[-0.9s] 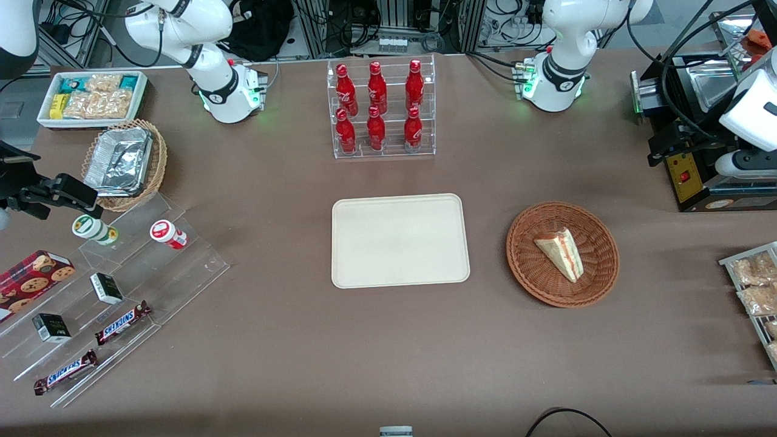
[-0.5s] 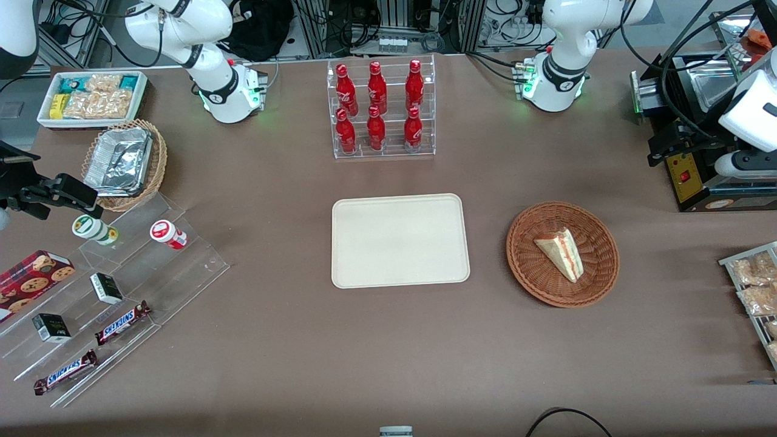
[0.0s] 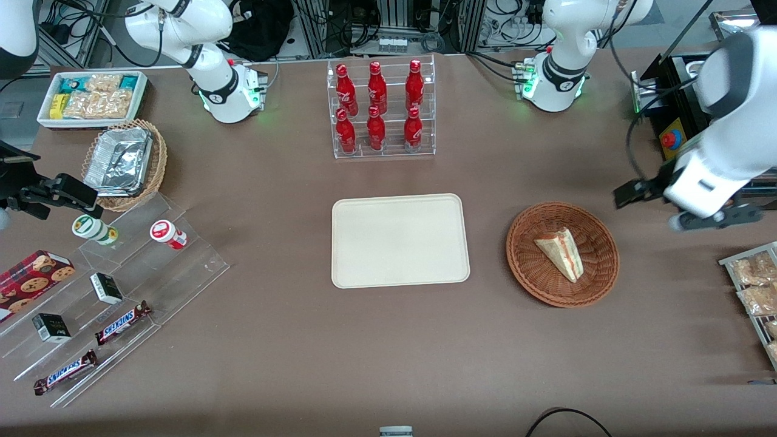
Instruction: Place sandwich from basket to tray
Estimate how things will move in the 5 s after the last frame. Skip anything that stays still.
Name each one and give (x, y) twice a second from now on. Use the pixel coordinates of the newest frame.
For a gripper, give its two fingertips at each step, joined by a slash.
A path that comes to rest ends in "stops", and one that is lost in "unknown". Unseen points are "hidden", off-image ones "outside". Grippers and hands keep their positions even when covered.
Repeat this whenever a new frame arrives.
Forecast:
triangular sandwich: (561, 254) (561, 254) (561, 254) (561, 254) (563, 253) (556, 244) (523, 227) (440, 230) (398, 237) stops
gripper: (618, 205)/(661, 199) (568, 234)/(596, 216) (554, 239)/(579, 220) (547, 249)/(572, 231) (557, 252)/(570, 242) (565, 233)/(570, 230) (511, 203)/(516, 201) (434, 209)/(438, 208) (394, 221)/(398, 221) (396, 224)/(402, 224) (386, 226)/(414, 222)

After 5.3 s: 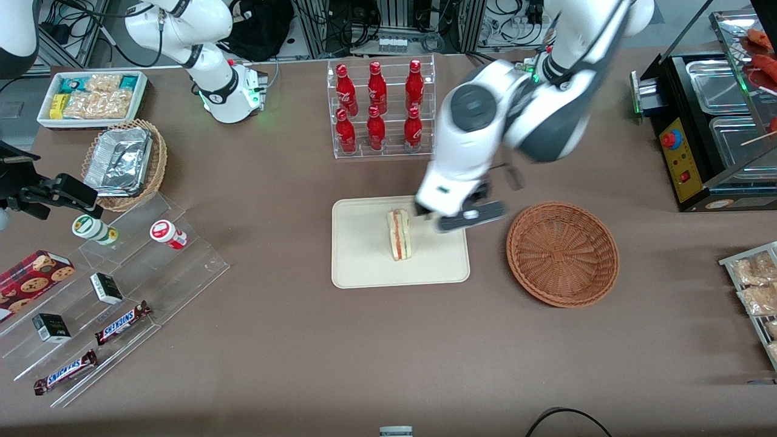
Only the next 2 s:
gripper: (427, 218)/(465, 207) (540, 194)/(582, 176) (617, 161)/(667, 151) (660, 145)/(713, 143) (640, 157)/(691, 159)

